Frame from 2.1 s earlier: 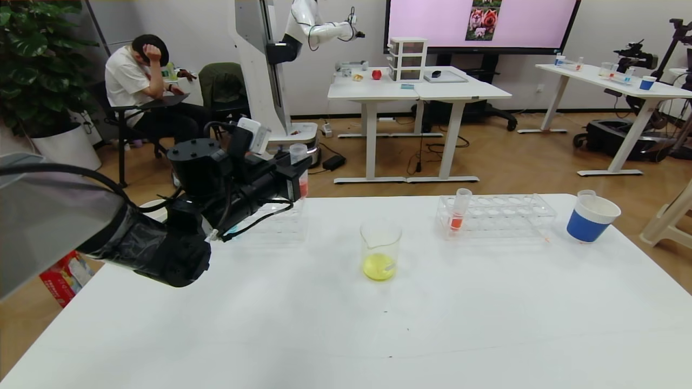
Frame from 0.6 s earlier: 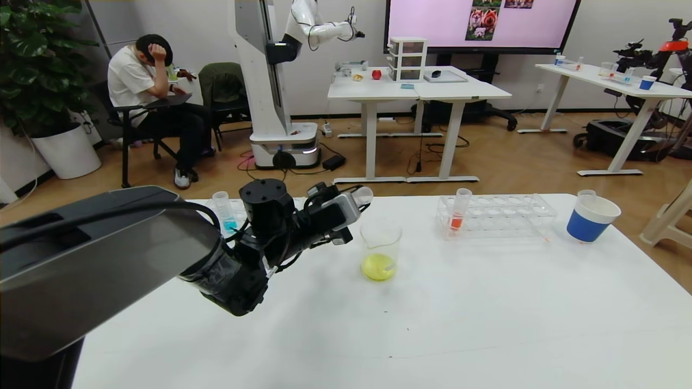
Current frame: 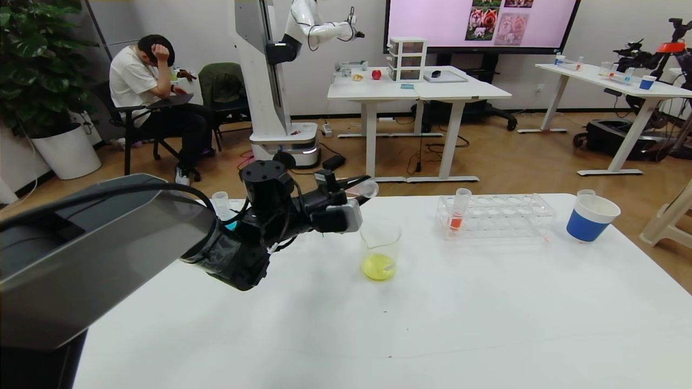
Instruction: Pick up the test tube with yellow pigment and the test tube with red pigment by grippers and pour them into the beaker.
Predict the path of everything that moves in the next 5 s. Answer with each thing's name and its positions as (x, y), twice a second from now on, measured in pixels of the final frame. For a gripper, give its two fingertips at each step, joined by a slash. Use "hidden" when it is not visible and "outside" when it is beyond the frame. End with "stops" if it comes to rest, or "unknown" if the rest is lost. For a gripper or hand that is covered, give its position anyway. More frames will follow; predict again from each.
clear test tube for red pigment: (354, 192) (361, 193) (368, 189) (367, 191) (367, 191) (368, 187) (352, 165) (316, 144) hidden hidden hidden
robot's left gripper: (370, 179)/(373, 191) (378, 188)/(379, 201) (385, 187)/(384, 199) (384, 193)/(382, 204) (385, 194)/(382, 204) (386, 190)/(382, 199) (379, 169)/(379, 181) (320, 122)/(333, 127) (271, 110)/(283, 109) (193, 113)/(206, 111) (146, 139)/(159, 137)

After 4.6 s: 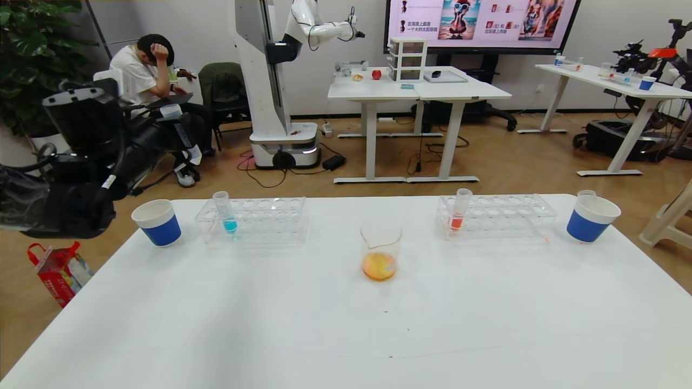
robot's left gripper: (177, 118)/(190, 116) (141, 145)/(154, 143) (135, 176)/(148, 174) (138, 192)/(160, 188) (125, 190)/(172, 182) (153, 139)/(200, 135) (153, 76)/(210, 74) (31, 21)/(120, 22) outside outside outside

